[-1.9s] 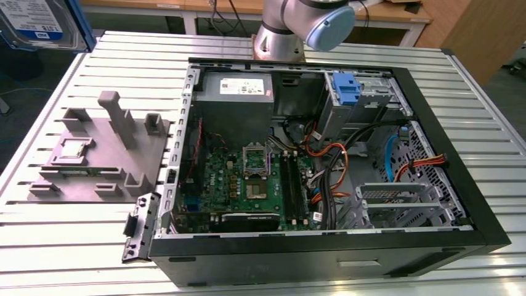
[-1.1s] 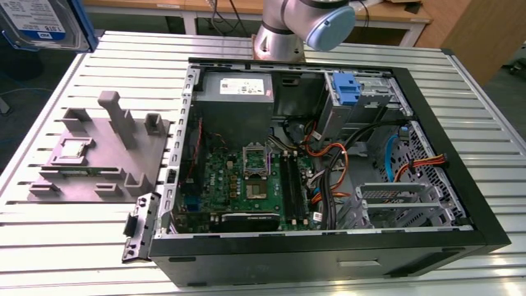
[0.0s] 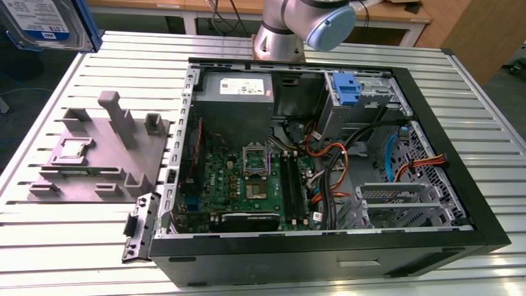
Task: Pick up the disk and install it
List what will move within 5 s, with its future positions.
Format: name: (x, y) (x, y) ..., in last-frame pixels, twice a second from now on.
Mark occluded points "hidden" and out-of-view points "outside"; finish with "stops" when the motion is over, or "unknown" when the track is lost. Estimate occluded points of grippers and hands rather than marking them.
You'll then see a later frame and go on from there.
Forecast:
hard disk in blue caddy: (45, 15) (47, 15) (48, 16) (50, 16) (51, 16) (53, 16) (54, 16) (55, 16) (57, 16) (59, 16) (61, 16)

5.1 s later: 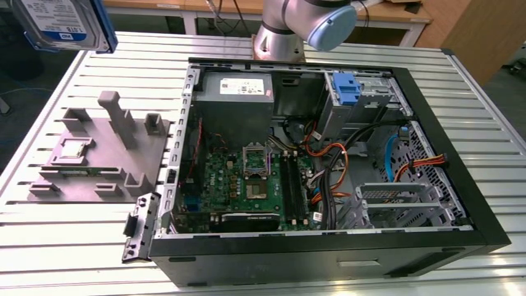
hard disk in blue caddy: (62, 16) (64, 16) (67, 16) (69, 17) (69, 17) (73, 17) (77, 17) (79, 18) (82, 18) stops

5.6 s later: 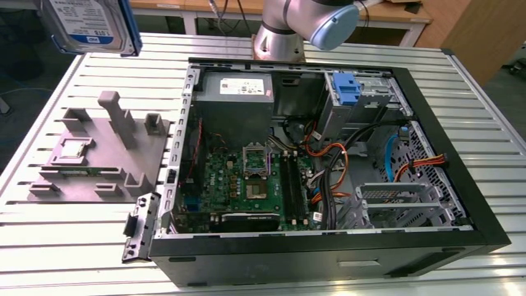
hard disk in blue caddy: (88, 18) (90, 18) (91, 18) (93, 18) (95, 18) (97, 18) (100, 18) (102, 18) stops

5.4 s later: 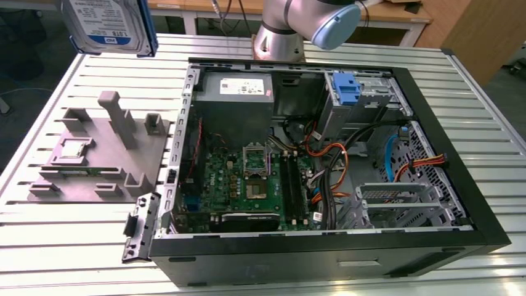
hard disk in blue caddy: (105, 18) (107, 18) (108, 18) (109, 18) (111, 18) (112, 18) (114, 18) (115, 18) stops

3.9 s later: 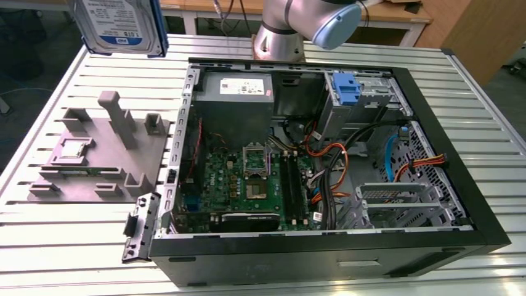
hard disk in blue caddy: (117, 18) (118, 18) (119, 18) (120, 18) (121, 18) (123, 18) (123, 18) (124, 18) (125, 18) stops

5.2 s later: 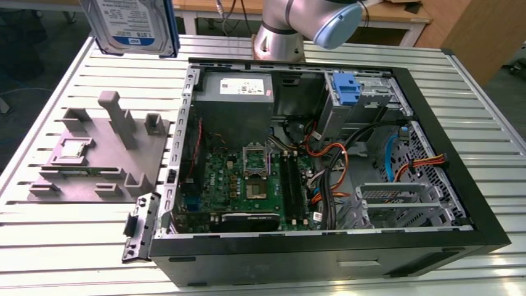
hard disk in blue caddy: (129, 18) (130, 18) (132, 18) (133, 18) (135, 18) (137, 18) (138, 18) stops

